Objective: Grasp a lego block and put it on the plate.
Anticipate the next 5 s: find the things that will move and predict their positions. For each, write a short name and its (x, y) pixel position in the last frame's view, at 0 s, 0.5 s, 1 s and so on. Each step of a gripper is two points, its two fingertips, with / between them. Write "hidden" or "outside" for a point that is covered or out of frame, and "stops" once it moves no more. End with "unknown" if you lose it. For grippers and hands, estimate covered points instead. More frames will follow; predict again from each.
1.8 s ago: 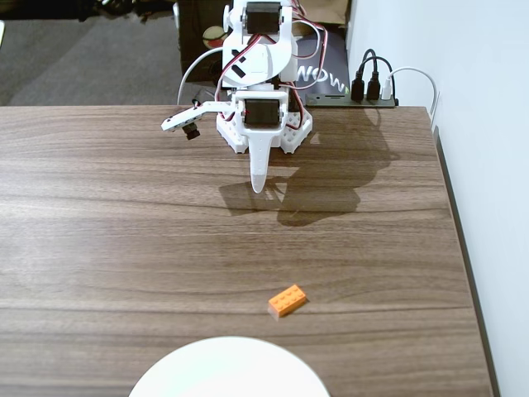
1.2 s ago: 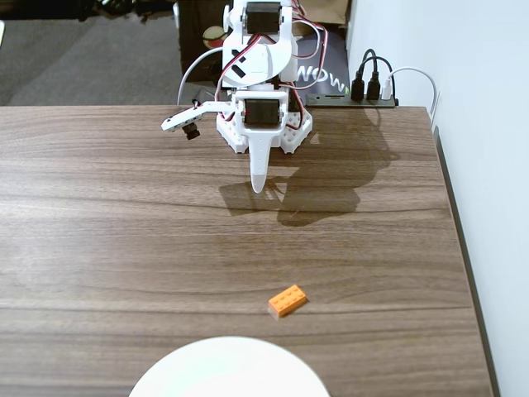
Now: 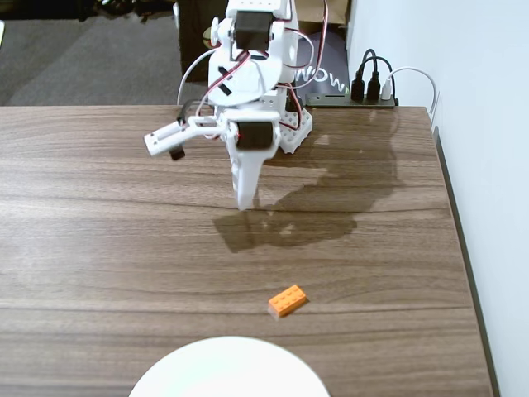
orange lego block: (287, 300) (287, 300) (287, 300) (287, 300) (287, 300) (285, 296) (284, 291) (283, 286) (284, 288) (286, 291) (288, 291)
gripper: (242, 209)/(242, 209) (239, 227)/(239, 227) (251, 248)/(251, 249) (270, 275)/(270, 275) (282, 299)/(282, 299) (287, 315)/(287, 315) (291, 300)/(291, 300) (277, 273)/(278, 273) (274, 282)/(274, 282) (276, 278)/(276, 278) (277, 269)/(283, 278)

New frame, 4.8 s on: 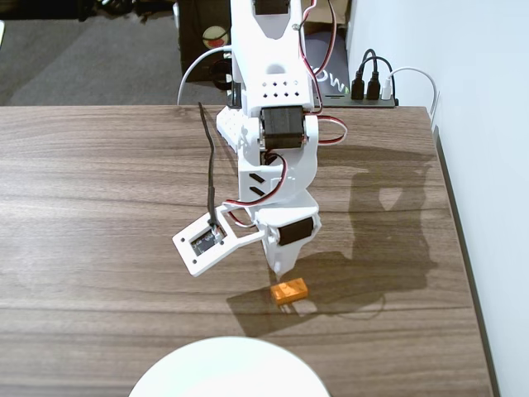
orange lego block: (288, 291) (288, 291) (288, 291) (288, 291) (288, 291) (285, 288) (281, 281) (279, 277) hidden (252, 258) (230, 284)
gripper: (277, 271)/(278, 272) (278, 270)/(292, 289) (278, 272)/(309, 306) (278, 279)/(309, 313) (281, 284)/(310, 315) (282, 284)/(299, 302) (283, 284)/(290, 291) (272, 267)/(283, 271) (254, 250)/(266, 251) (247, 262)/(260, 263) (218, 283)/(232, 284)

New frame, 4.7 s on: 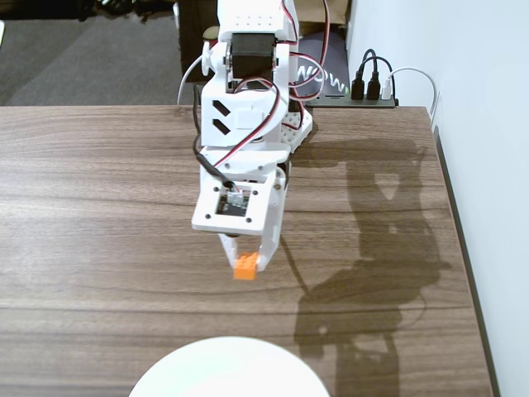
orange lego block: (246, 265) (220, 297) (217, 339) (224, 365) (229, 380) (236, 394) stops
gripper: (239, 270)/(253, 272) (208, 297)/(222, 299) (215, 348)/(229, 350) (219, 370)/(233, 373) (222, 376)/(234, 379) (223, 370)/(254, 378) (224, 368)/(255, 376) (245, 306)/(245, 306) (248, 253)/(248, 253) (262, 216)/(262, 216) (260, 199)/(260, 200)

